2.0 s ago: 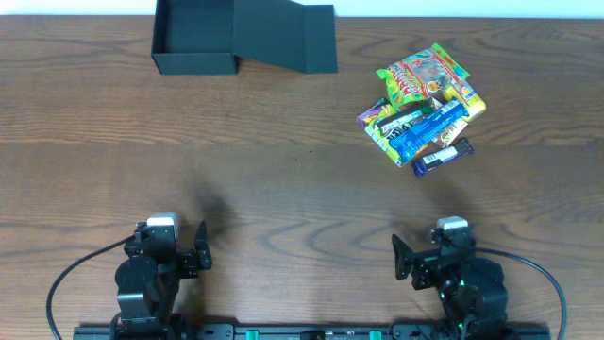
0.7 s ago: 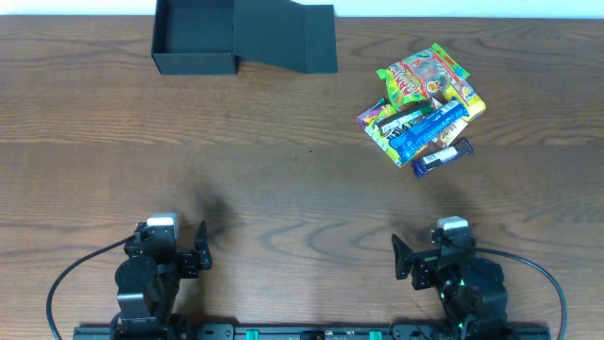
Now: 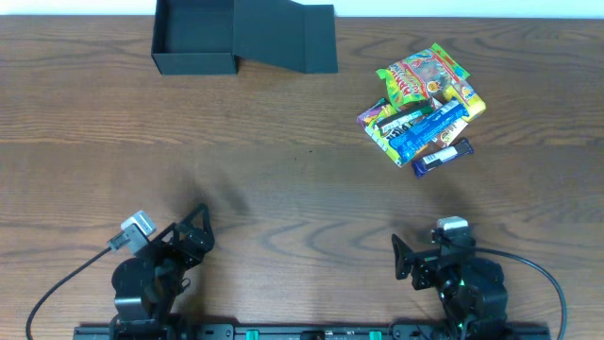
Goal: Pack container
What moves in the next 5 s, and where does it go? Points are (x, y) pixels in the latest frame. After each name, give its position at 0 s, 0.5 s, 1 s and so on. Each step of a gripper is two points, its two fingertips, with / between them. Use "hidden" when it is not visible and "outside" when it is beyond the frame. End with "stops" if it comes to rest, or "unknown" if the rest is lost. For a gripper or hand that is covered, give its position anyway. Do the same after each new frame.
black box with hinged lid: (242, 36) (242, 36) (242, 36) (242, 36) (242, 36) (241, 37) (241, 49) (244, 67) stops
left gripper: (204, 205)/(179, 225) (207, 192)/(170, 210) (196, 123)/(164, 130) (196, 44)/(163, 47) (209, 31)/(171, 32) (219, 51)/(183, 54) (220, 70)/(185, 74) (224, 78)/(189, 81) (217, 54)/(182, 56) (190, 48)/(159, 48) (182, 68)/(155, 69)

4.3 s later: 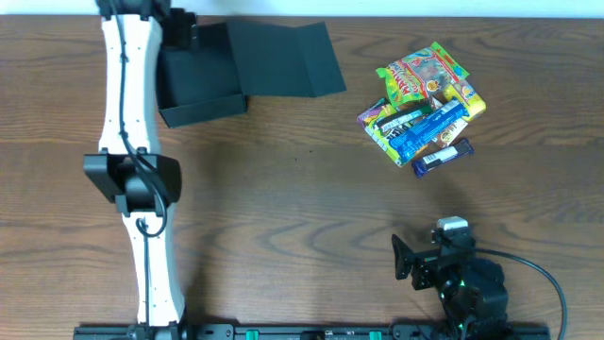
black box with hinged lid: (245, 70) (246, 70) (247, 71) (252, 72) (268, 76) (285, 80) (297, 85) (303, 90) stops
left gripper: (193, 40)/(160, 40) (185, 60)/(156, 61) (177, 79)/(152, 82) (177, 98)/(155, 100) (210, 108)/(187, 106) (243, 119)/(219, 111) (273, 131)/(245, 121) (288, 132)/(259, 123) (282, 118)/(254, 113) (266, 111)/(241, 106) (254, 110)/(232, 106)

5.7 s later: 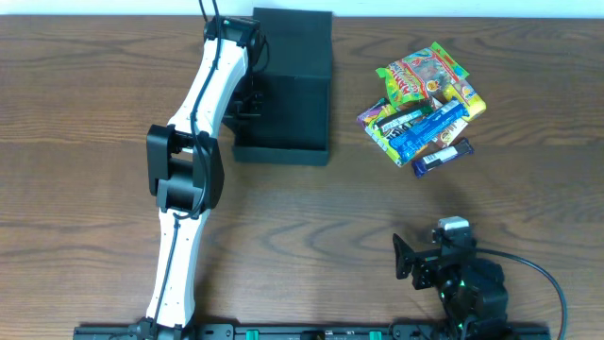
left gripper: (253, 118)/(230, 119) (265, 118)/(241, 122) (263, 119)/(240, 122) (264, 122)/(240, 123) (265, 125)/(241, 124) (265, 127)/(242, 126) (285, 49)/(251, 47) (276, 9)/(242, 9) (277, 8)/(243, 8) (279, 13)/(243, 13) (279, 15)/(243, 15)
right gripper: (394, 235)/(444, 231) (394, 235)/(444, 231) (394, 235)/(444, 231) (394, 235)/(444, 231) (394, 235)/(444, 231) (394, 235)/(444, 231) (394, 235)/(444, 231) (394, 235)/(444, 231) (401, 204)/(452, 196) (435, 183)/(472, 188) (444, 131)/(464, 144)

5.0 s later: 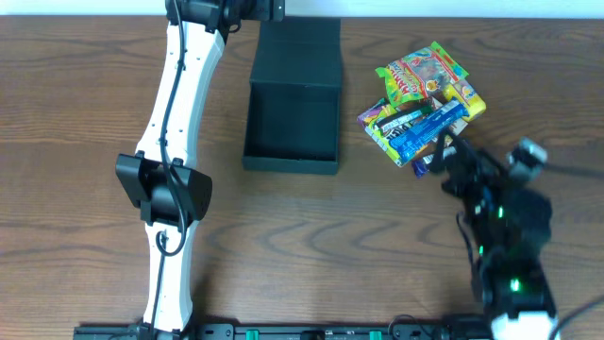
bright blue cookie packet: (428, 129) (428, 129) (428, 129) (428, 129) (428, 129) (429, 130) (431, 132) (394, 98) (367, 92) (346, 104) (326, 116)
left gripper: (279, 15)/(243, 15) (278, 17)/(243, 17) (277, 23)/(243, 21) (277, 26)/(242, 24) (277, 27)/(242, 25) (277, 27)/(242, 25) (277, 27)/(242, 25) (259, 28)/(224, 27) (247, 29)/(212, 29) (238, 30)/(203, 31) (229, 31)/(194, 33)
right gripper: (444, 131)/(464, 144) (415, 100)/(444, 138) (406, 88)/(437, 126) (418, 106)/(444, 147) (416, 113)/(438, 149) (416, 119)/(434, 147) (419, 123)/(432, 144) (383, 100)/(403, 110) (356, 98)/(379, 103) (336, 109)/(358, 113) (316, 120)/(338, 124)

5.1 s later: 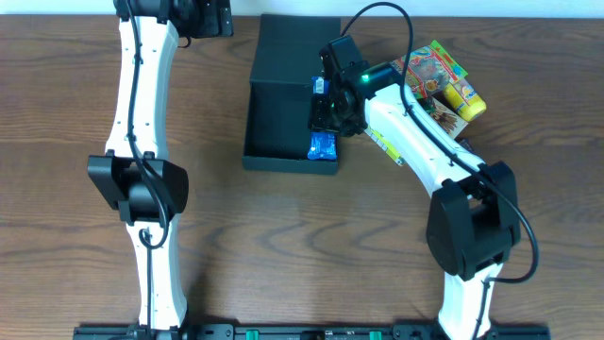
green Haribo candy bag: (422, 76) (422, 76) (422, 76) (422, 76) (422, 76) (422, 76) (422, 76) (421, 75) (419, 73) (413, 69) (408, 65)
right gripper: (312, 123)/(334, 126) (305, 119)/(340, 127) (312, 120)/(341, 122) (312, 136)/(339, 137) (311, 143)/(336, 144) (353, 103)/(379, 110) (410, 53)/(439, 71) (415, 69)/(447, 97) (408, 73)/(438, 100) (407, 76)/(430, 96) (411, 75)/(422, 86)

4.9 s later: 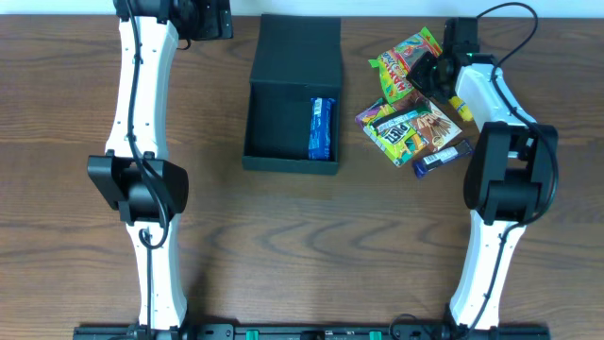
green Haribo candy bag: (409, 65) (404, 64) (400, 62) (351, 68) (273, 78) (282, 121) (282, 121) (282, 121) (282, 121) (286, 108) (293, 90)
left gripper: (227, 34)/(192, 36) (226, 34)/(191, 36) (225, 33)/(190, 35) (212, 32)/(178, 35) (192, 29)/(158, 35) stops
right gripper: (412, 78)/(423, 89) (410, 63)/(419, 74) (409, 48)/(415, 59) (357, 44)/(362, 56) (272, 49)/(276, 60) (263, 57)/(279, 76) (271, 83)/(294, 89) (269, 123)/(296, 120) (273, 136)/(294, 131) (283, 119)/(297, 119) (293, 93)/(304, 99)

